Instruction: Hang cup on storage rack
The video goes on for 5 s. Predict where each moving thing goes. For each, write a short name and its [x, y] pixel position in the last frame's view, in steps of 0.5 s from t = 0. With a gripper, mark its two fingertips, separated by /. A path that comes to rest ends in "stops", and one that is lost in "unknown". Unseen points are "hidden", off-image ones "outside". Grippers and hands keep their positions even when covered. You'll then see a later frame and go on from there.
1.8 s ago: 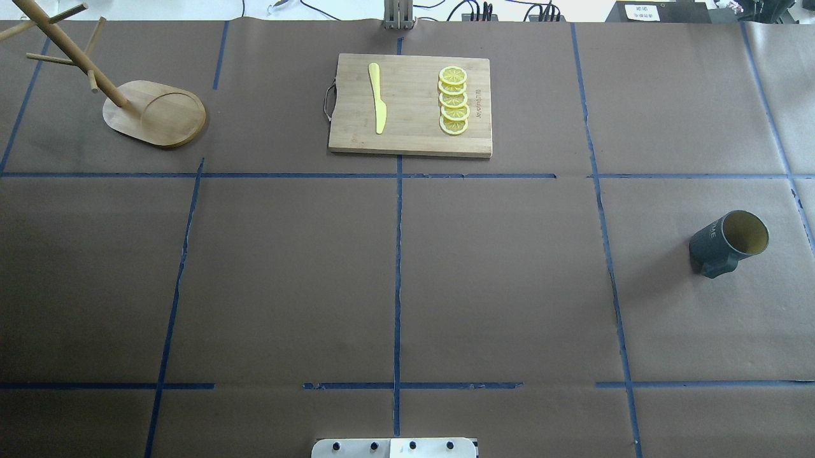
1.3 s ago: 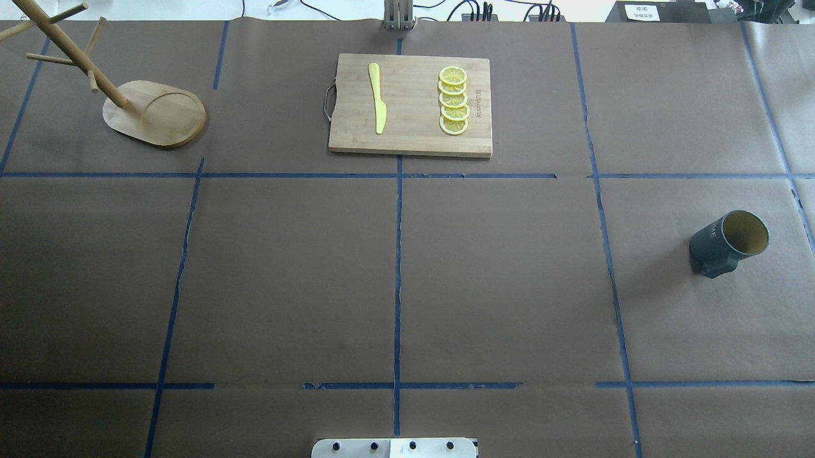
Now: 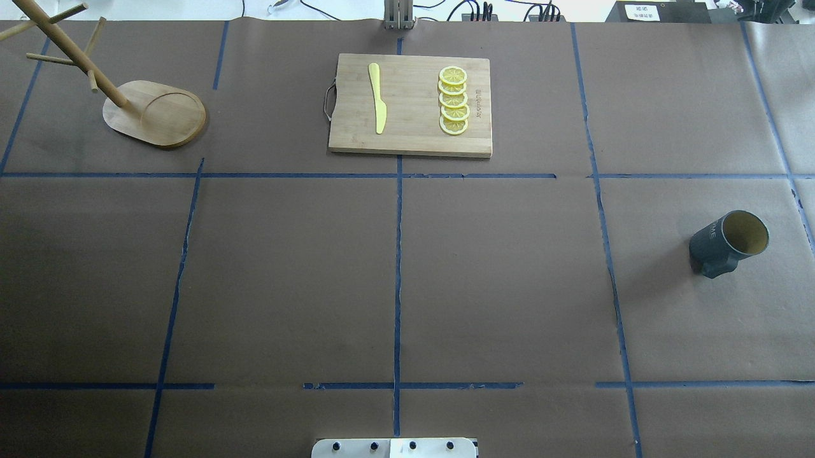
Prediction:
dark teal cup: [728, 243] [728, 243] [728, 243] [728, 243] [728, 243] [715, 239] [662, 220] [549, 218] [441, 232] [406, 239] [405, 240]
robot's right gripper: outside outside [805, 231]/outside [768, 238]/outside [750, 235]/[795, 232] [757, 238]/[774, 237] [726, 220]/[728, 220] [574, 217]/[576, 217] [458, 236]/[460, 236] [427, 243]/[429, 244] [427, 245]/[432, 246]

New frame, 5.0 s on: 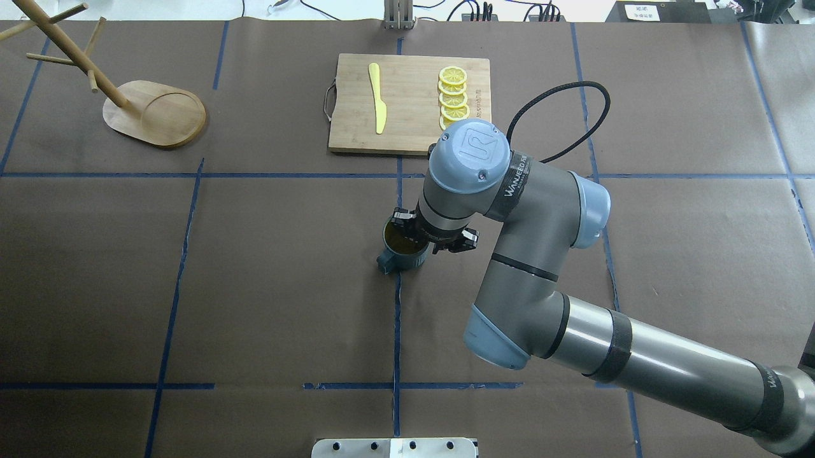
robot's left gripper: outside outside outside [73, 182]/[106, 206] [243, 195]/[280, 226] [317, 218]/[349, 251] [338, 219]/[370, 255] [353, 242]/[384, 279] [364, 248]/[393, 281] [364, 244]/[389, 270] [369, 250]/[389, 271]
robot's right gripper: [425, 244]/[433, 247] [415, 206]/[462, 223] [501, 166]/[552, 189] [597, 159]/[650, 176] [625, 152]/[678, 169] [635, 158]/[688, 175] stops

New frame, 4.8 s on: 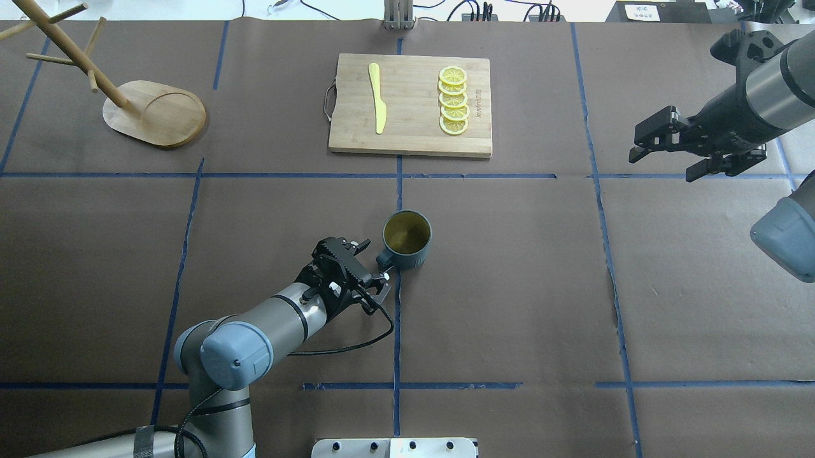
dark teal cup: [405, 240] [406, 238] [407, 236] [407, 234] [388, 185] [345, 128] [286, 79] [242, 47] [188, 18] [134, 5] [116, 5]
robot's left gripper: [366, 246]/[388, 269] [371, 255]/[390, 274] [377, 260]/[388, 272] [380, 259]/[388, 266] [370, 213]/[378, 219] [328, 160]/[337, 161] [271, 110]/[278, 106] [240, 81]/[243, 72] [189, 47]/[187, 35] [128, 18]/[121, 5] [106, 13]/[97, 0]

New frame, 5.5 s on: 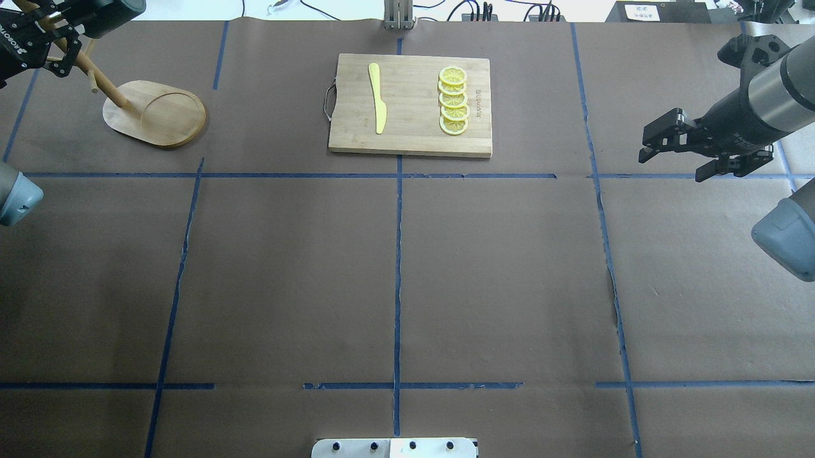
dark teal cup: [104, 10] [91, 19] stops
robot's left gripper: [95, 16]/[86, 3] [82, 28]/[73, 16] [79, 38]/[67, 22] [80, 53]/[53, 18] [58, 84]/[20, 32] [32, 102]/[17, 66] outside/[10, 86] outside outside outside outside
robot's right gripper: [642, 159]/[695, 176] [642, 159]/[695, 176] [641, 158]/[694, 175] [640, 158]/[693, 175] [640, 158]/[693, 175] [640, 157]/[693, 174] [660, 145]/[714, 159] [697, 140]/[752, 149] [767, 146]/outside outside outside

